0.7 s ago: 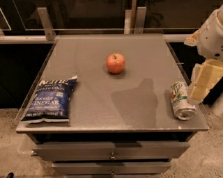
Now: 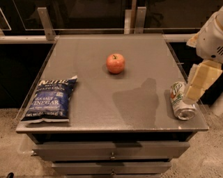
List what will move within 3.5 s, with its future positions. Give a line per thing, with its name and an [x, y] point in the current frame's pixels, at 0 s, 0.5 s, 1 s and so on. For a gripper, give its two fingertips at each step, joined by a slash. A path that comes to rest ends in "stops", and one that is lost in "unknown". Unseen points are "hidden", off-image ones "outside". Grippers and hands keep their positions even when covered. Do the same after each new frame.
7up soda can: [183, 101] [183, 101] [183, 101] [183, 99] [183, 95] [182, 95] [186, 86] [192, 65]
robot gripper: [188, 102]/[188, 43] [179, 106]/[187, 52] [170, 109]/[186, 60] [171, 109]/[187, 71] [173, 110]/[187, 83] [176, 108]/[185, 88] [181, 99]/[189, 81] [185, 80]/[193, 61]

